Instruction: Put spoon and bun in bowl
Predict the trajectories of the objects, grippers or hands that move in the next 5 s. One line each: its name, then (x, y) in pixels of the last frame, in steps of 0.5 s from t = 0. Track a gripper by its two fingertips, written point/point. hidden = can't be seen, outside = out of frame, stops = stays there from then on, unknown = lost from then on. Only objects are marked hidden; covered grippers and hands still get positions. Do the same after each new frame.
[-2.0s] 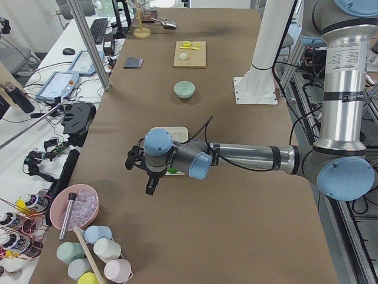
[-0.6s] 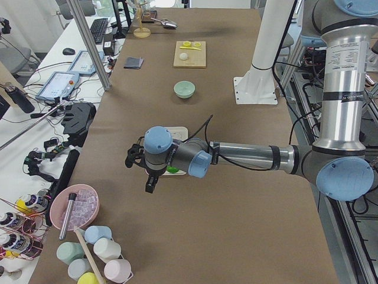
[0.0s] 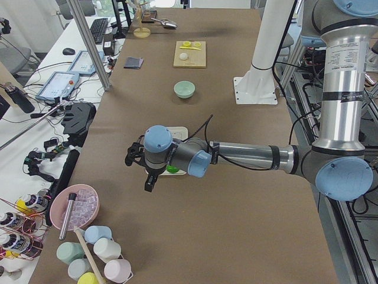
white spoon: hidden hidden hidden hidden hidden (171, 143) (170, 142) (170, 121) (173, 97) (177, 88) (179, 85)
left gripper: (148, 192)/(149, 189) (149, 187)/(151, 185) (152, 181)/(153, 178) (155, 168)/(156, 165) (158, 156)/(159, 153) (161, 145)/(162, 142) (162, 140)/(163, 137) (165, 119)/(165, 117) (168, 98)/(168, 95) (173, 89)/(173, 87) (174, 84)/(174, 82)
right gripper: (184, 7)/(186, 7) (183, 10)/(185, 10) (182, 14)/(184, 14) (182, 23)/(183, 23) (181, 32)/(183, 32) (181, 39)/(183, 39) (182, 41)/(184, 41) (183, 44)/(185, 44) (184, 49)/(186, 49) (185, 52)/(187, 52) (185, 55)/(187, 55)

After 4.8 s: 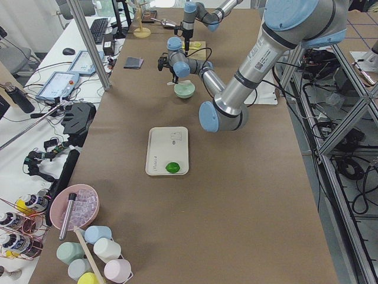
round white bun: hidden hidden hidden hidden hidden (182, 82) (185, 88) (187, 91) stops
left gripper: (175, 84)/(175, 82) (172, 85)/(173, 83) (170, 85)/(170, 83) (163, 91)/(164, 88) (156, 103)/(157, 101) (148, 116)/(150, 114) (144, 122)/(148, 121) (138, 127)/(142, 126) (128, 134)/(134, 134) (120, 142)/(127, 143) (134, 166)/(141, 167)
right gripper: (185, 54)/(188, 54) (185, 55)/(187, 55) (184, 55)/(186, 55) (183, 60)/(185, 60) (182, 69)/(185, 69) (182, 78)/(185, 79) (184, 78)/(187, 79) (184, 65)/(187, 65) (182, 45)/(184, 45) (179, 25)/(181, 25) (179, 16)/(181, 16)

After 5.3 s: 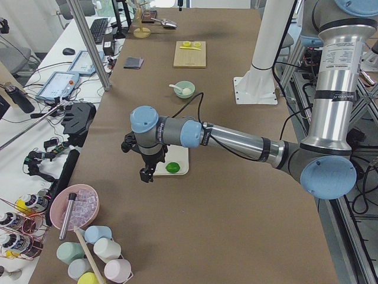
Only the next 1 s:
left gripper: (143, 181)/(150, 182) (143, 191)/(149, 190) (142, 201)/(149, 199)

